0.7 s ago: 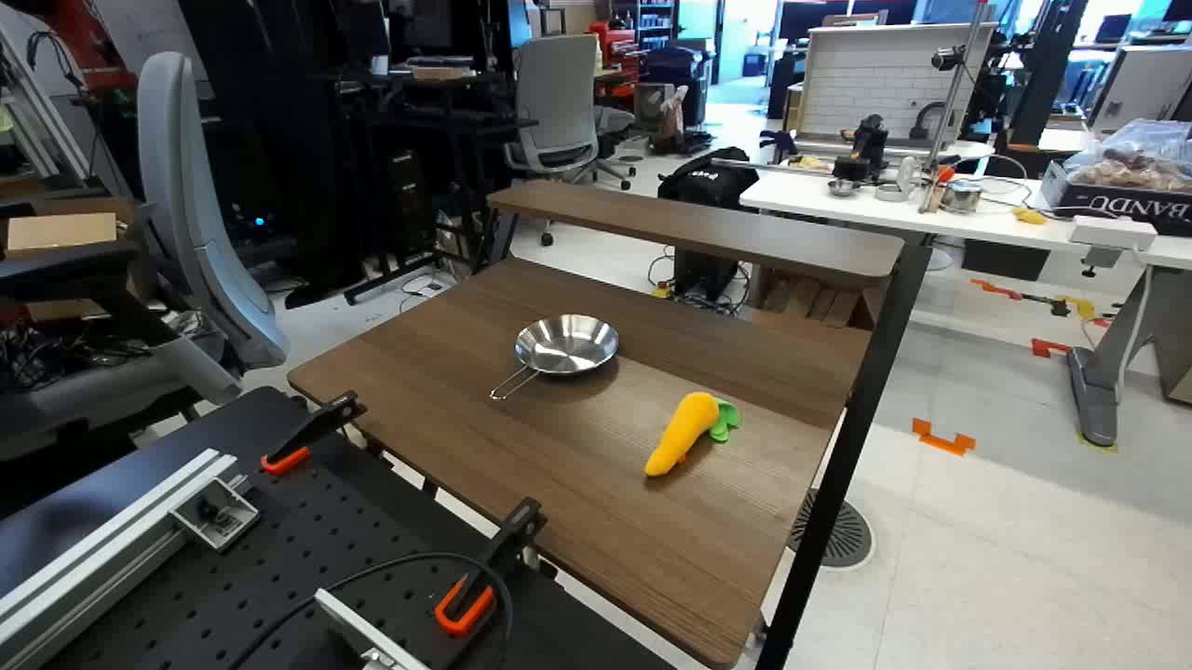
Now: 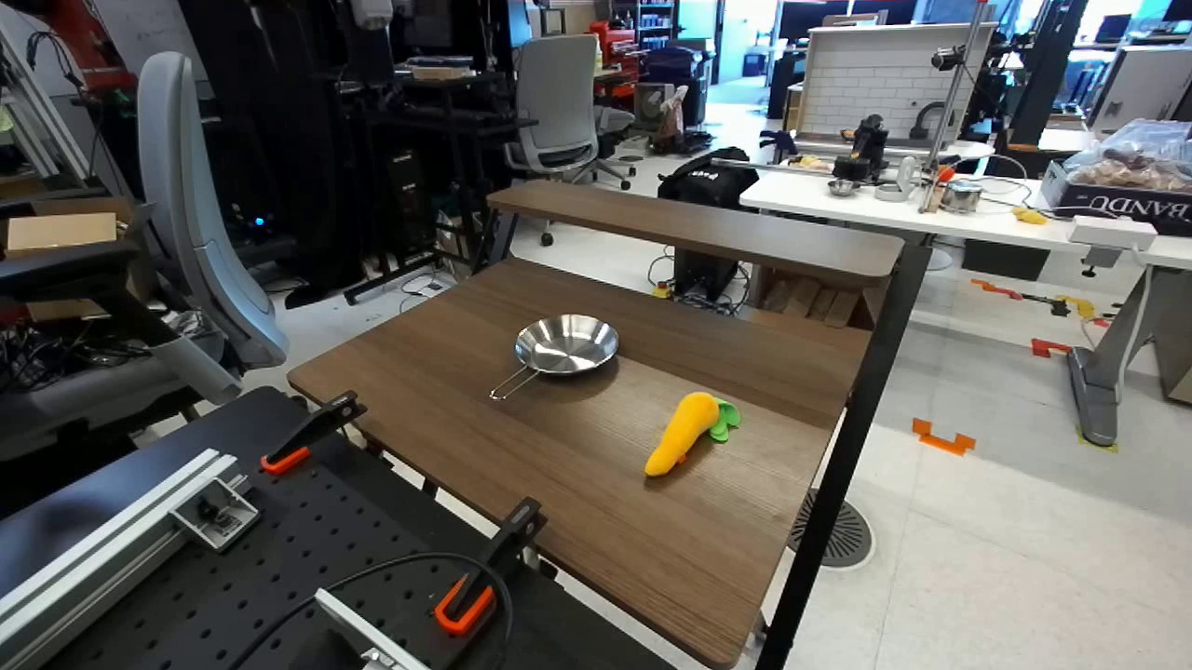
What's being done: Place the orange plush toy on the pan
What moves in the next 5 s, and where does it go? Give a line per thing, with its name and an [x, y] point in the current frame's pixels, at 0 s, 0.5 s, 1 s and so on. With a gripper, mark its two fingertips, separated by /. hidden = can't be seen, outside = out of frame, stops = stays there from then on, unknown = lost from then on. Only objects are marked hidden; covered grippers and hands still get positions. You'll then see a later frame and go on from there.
gripper: [377, 74]/[302, 72] [441, 159]/[369, 143] [541, 275]/[471, 241] [650, 350]/[574, 306] [724, 373]/[645, 333] [742, 383]/[665, 352] [747, 395]/[673, 369] [734, 401]/[664, 375] [719, 421]/[652, 394] [708, 438]/[649, 412] [689, 438]/[668, 428]

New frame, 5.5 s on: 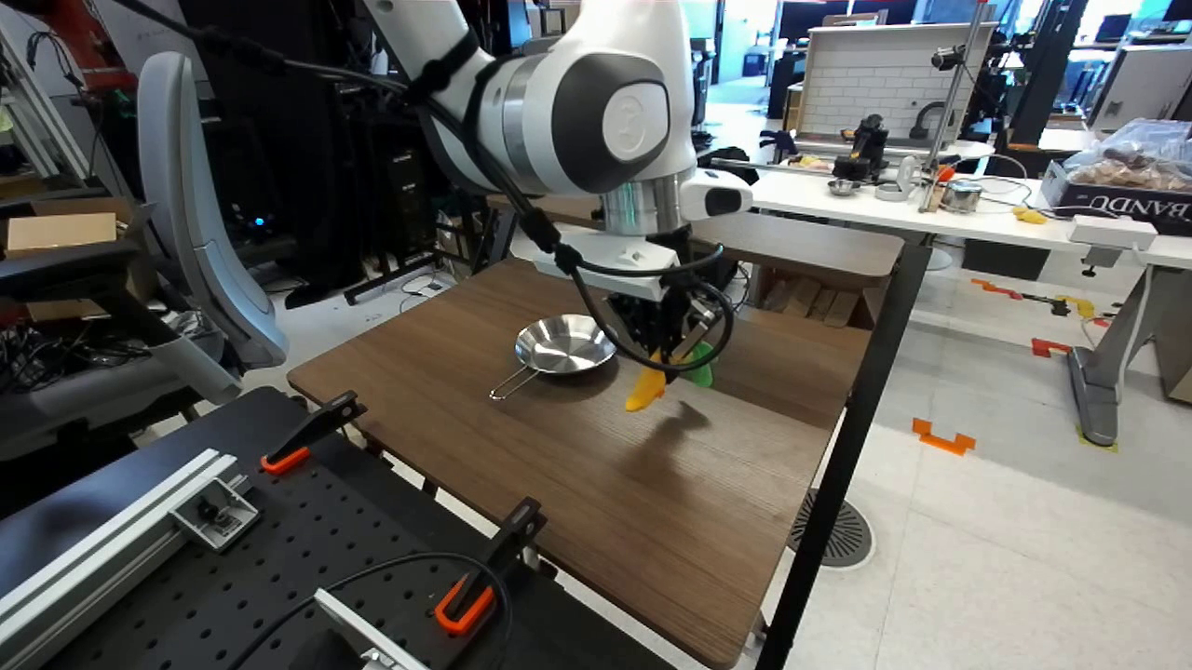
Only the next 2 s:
orange plush carrot toy: [665, 369] [616, 306] [577, 301] [561, 318] [563, 342]
gripper: [669, 384]/[661, 381] [620, 313]/[612, 311] [579, 310]/[571, 308] [571, 322]/[548, 317] [583, 326]/[530, 314]

